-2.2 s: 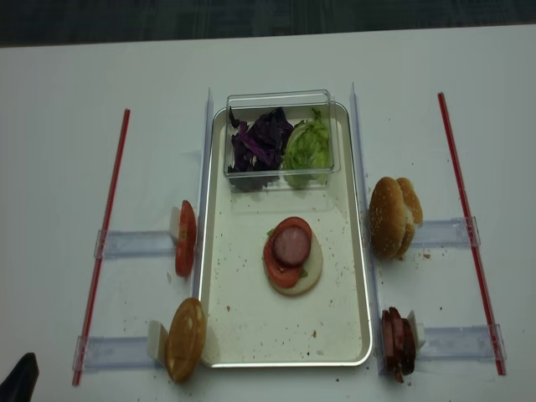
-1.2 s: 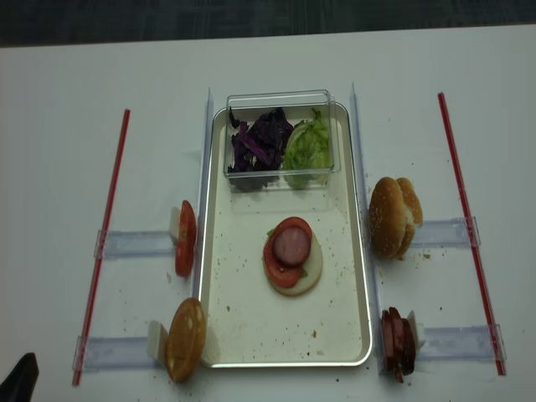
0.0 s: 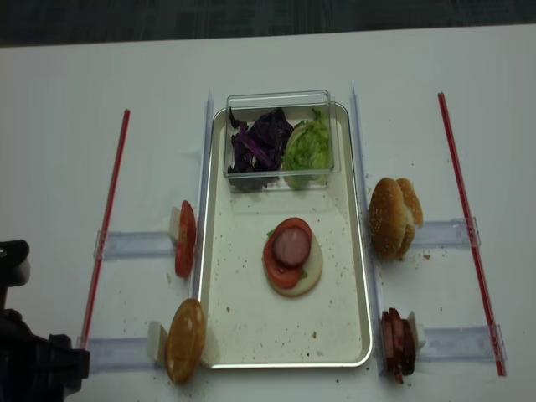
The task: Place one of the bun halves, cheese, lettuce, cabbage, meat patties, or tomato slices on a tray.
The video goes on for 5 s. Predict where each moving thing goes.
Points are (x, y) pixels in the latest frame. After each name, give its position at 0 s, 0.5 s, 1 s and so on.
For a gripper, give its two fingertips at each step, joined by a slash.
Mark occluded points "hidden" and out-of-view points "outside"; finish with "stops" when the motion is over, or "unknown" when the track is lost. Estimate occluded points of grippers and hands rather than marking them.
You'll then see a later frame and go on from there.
black robot gripper: (17, 381)/(74, 384) (27, 328)/(80, 325) (63, 206)/(105, 202) (100, 138)/(136, 137) (178, 126)/(210, 131) (228, 135)/(257, 142) (237, 149)/(265, 156) (243, 157)/(270, 164) (245, 157)/(266, 162) (247, 156)/(259, 160) (250, 155)/(257, 158)

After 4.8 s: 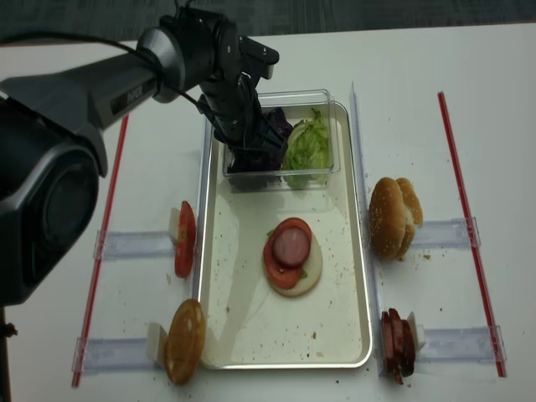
purple cabbage strip: (255, 151) (256, 150) (257, 145) (259, 130) (260, 115) (249, 133) (242, 151) (238, 168) (235, 186) (283, 238) (308, 263)
black robot gripper: (250, 157)/(257, 160) (250, 152)/(257, 154) (250, 142)/(257, 144) (249, 119)/(256, 122) (249, 96)/(255, 99) (240, 116)/(247, 118) (234, 135)/(240, 137) (229, 153)/(237, 156) (225, 172)/(233, 175) (273, 224)/(281, 226) (300, 252)/(307, 254)

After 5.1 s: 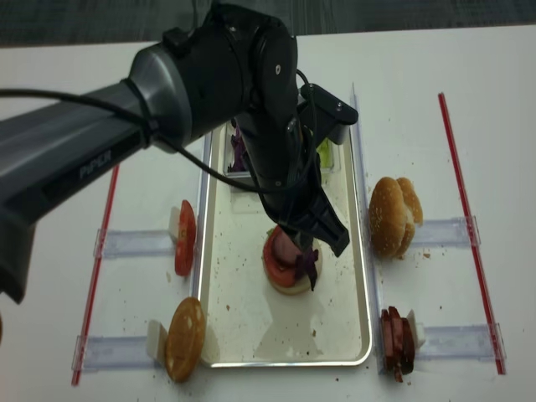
black robot gripper: (300, 252)/(307, 255) (284, 226)/(290, 228) (281, 236)/(288, 239) (276, 233)/(288, 240) (270, 224)/(288, 235) (260, 186)/(293, 199) (231, 162)/(264, 174) (128, 108)/(165, 118) (65, 106)/(104, 107) (70, 118)/(108, 119) (50, 203)/(92, 204)

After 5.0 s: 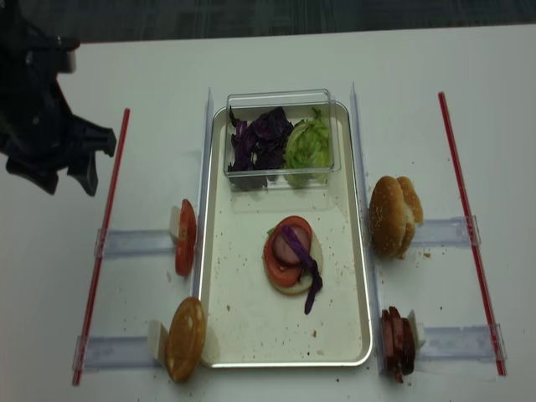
black robot gripper: (52, 194)/(93, 196) (28, 297)/(76, 297) (0, 370)/(52, 373) (0, 351)/(53, 352) (0, 350)/(37, 351) (0, 356)/(32, 357) (0, 357)/(43, 357) stops

